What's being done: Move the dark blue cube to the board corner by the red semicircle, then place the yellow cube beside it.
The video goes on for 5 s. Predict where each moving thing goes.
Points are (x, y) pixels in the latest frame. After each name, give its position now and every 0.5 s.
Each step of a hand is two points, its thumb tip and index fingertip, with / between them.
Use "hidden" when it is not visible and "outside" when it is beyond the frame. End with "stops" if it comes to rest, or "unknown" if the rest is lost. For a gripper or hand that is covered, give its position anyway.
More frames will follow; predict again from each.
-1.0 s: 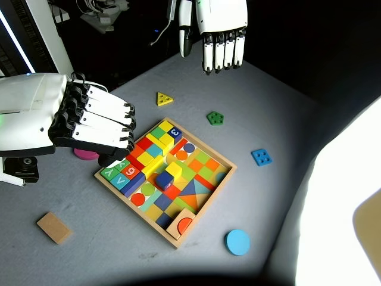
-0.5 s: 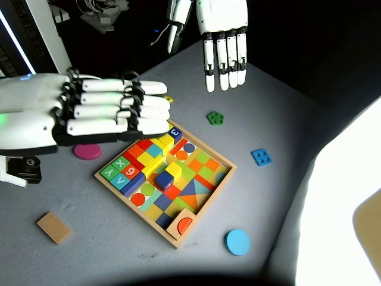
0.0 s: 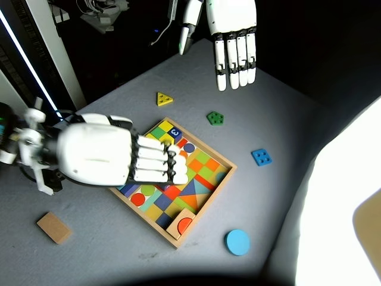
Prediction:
left robot hand: (135, 129)/(180, 150) (142, 135)/(174, 165) (149, 136)/(177, 163) (153, 142)/(176, 169) (152, 154)/(173, 183) (150, 166)/(170, 198) (149, 175)/(168, 208) (152, 168)/(171, 201) (154, 162)/(173, 194) (154, 169)/(172, 201) (153, 175)/(171, 208)

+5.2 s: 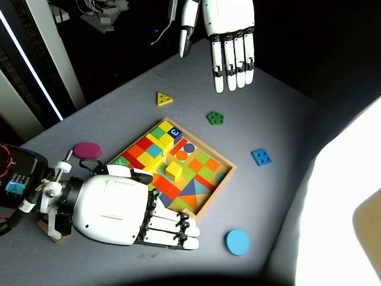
yellow cube: (174, 171) (174, 171) hidden (174, 171) hidden hidden hidden hidden hidden hidden (174, 210)
left robot hand: (153, 178)/(170, 211) (157, 164)/(177, 196) (158, 136)/(183, 161) (161, 128)/(185, 149) (160, 135)/(181, 160) (160, 146)/(181, 175) (161, 155)/(180, 184) (164, 156)/(185, 190) (167, 157)/(189, 197) (170, 159)/(193, 204) (146, 127)/(185, 164)
right robot hand: (182, 58)/(220, 93) (182, 58)/(220, 93) (182, 57)/(220, 92) (181, 58)/(219, 93) (180, 58)/(218, 93) (180, 57)/(217, 92) (179, 57)/(217, 93) (179, 57)/(216, 93) (179, 58)/(216, 93) (179, 58)/(216, 94) (189, 58)/(217, 85)

